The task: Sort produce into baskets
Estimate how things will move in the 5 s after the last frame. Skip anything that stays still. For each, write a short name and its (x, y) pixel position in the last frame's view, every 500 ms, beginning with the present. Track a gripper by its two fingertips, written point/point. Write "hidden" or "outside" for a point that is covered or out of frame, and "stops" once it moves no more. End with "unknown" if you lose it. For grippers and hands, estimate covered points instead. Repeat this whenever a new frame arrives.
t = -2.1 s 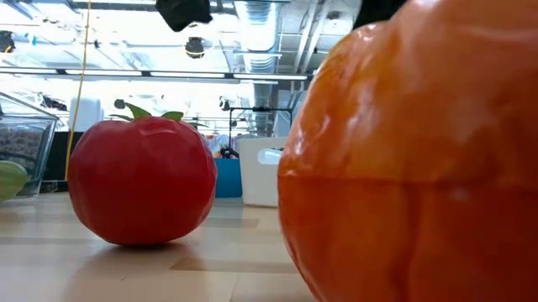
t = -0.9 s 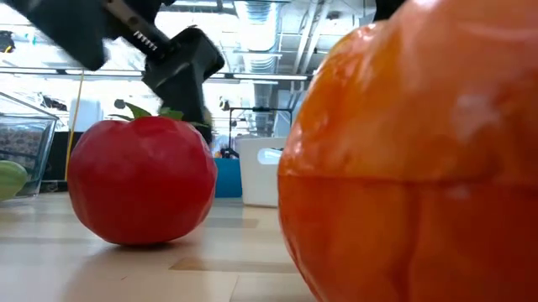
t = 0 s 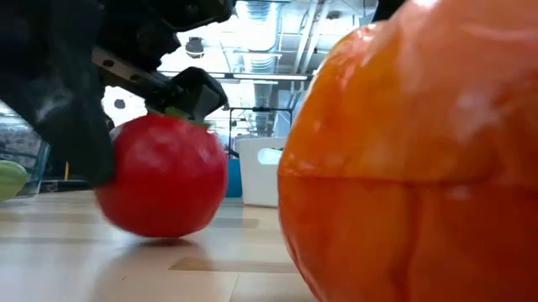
red tomato with green leaves: (161, 175) (208, 112) (294, 87) hidden hidden (283, 178) (279, 174) stops
robot's left gripper: (200, 189)/(115, 184) (227, 134)/(189, 116) (294, 93)/(298, 87) (293, 123)/(298, 114) (291, 135)/(296, 127) (298, 116)/(305, 115) (274, 119)/(288, 114) (266, 124)/(281, 120) (266, 129)/(274, 126) (267, 155)/(274, 156) (269, 178)/(276, 182)

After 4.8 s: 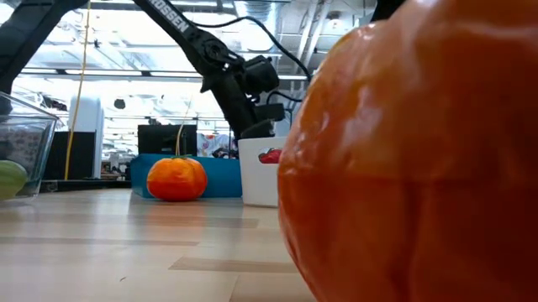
round red produce: hidden hidden hidden (306, 103) (301, 118) (290, 137) hidden hidden hidden hidden hidden
robot's left gripper: (267, 171)/(274, 173) (269, 180)/(275, 185) (277, 162)/(282, 165) (303, 111)/(308, 103) (311, 122)/(310, 111) (295, 140)/(298, 137) (296, 140)/(298, 136) (314, 122)/(317, 115) (341, 106)/(348, 92) (372, 129)/(367, 129) (385, 167)/(379, 177)
robot's right gripper: (365, 44)/(371, 55) (365, 44)/(372, 55) (389, 50)/(394, 59) (395, 91)/(401, 98) (396, 100)/(402, 107) (395, 94)/(399, 102) (395, 94)/(399, 102) (395, 94)/(400, 102) (405, 61)/(407, 73) (413, 64)/(414, 75) (410, 72)/(411, 82)

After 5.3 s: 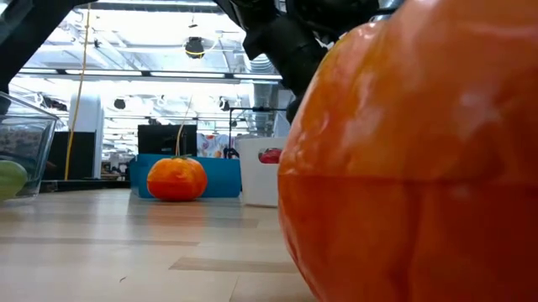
round red produce: hidden hidden hidden hidden hidden (306, 99) (291, 117) hidden hidden hidden hidden
robot's left gripper: (386, 166)/(380, 177) (386, 173)/(381, 180) (386, 162)/(383, 166) (391, 125)/(390, 123) (377, 83)/(374, 78) (310, 100)/(305, 93) (299, 114)/(297, 111) (291, 115)/(289, 113) (253, 108)/(259, 103) (250, 101)/(264, 100) (204, 76)/(222, 76)
robot's right gripper: (409, 78)/(410, 87) (412, 66)/(412, 77) (422, 82)/(418, 98) (434, 86)/(424, 104) (440, 78)/(423, 95) (434, 75)/(417, 91) stops

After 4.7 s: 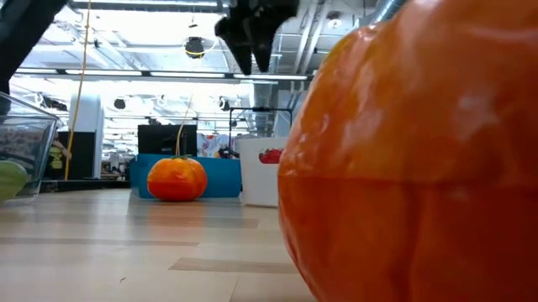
orange ribbed tomato: (177, 179) (177, 179) (177, 179) (177, 179) (175, 179) (173, 179) (175, 175) (201, 125) (245, 86) (294, 103) (299, 137)
robot's left gripper: (247, 77)/(262, 74) (181, 92)/(204, 88) (154, 135)/(190, 127) (153, 155)/(198, 146) (153, 179)/(199, 168) (156, 194)/(199, 181) (164, 192)/(200, 176) (194, 148)/(227, 119) (244, 106)/(267, 70) (291, 118)/(318, 89) (287, 136)/(319, 107)

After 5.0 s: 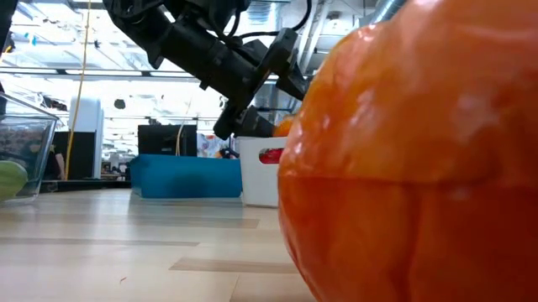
orange ribbed tomato: (299, 137) (314, 142) hidden hidden hidden hidden hidden hidden hidden hidden hidden
robot's left gripper: (287, 136)/(319, 107) (308, 94)/(331, 55) (315, 24)/outside (318, 3)/outside (341, 19)/outside (330, 56)/outside (322, 36)/outside (327, 45)/outside (346, 51)/outside (341, 35)/outside (327, 29)/outside

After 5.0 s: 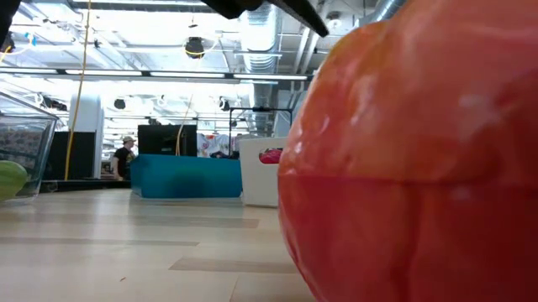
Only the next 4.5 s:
orange ribbed tomato: (454, 172) (454, 172) (460, 172) (488, 172) (516, 172) (512, 173) (501, 175) (493, 176) (501, 173) (508, 170)
robot's left gripper: (327, 29)/outside (315, 35)/outside (287, 109)/outside (392, 148)/outside (406, 163)/outside (384, 180)/outside (412, 198)/outside (416, 153)/outside (465, 54)/outside outside

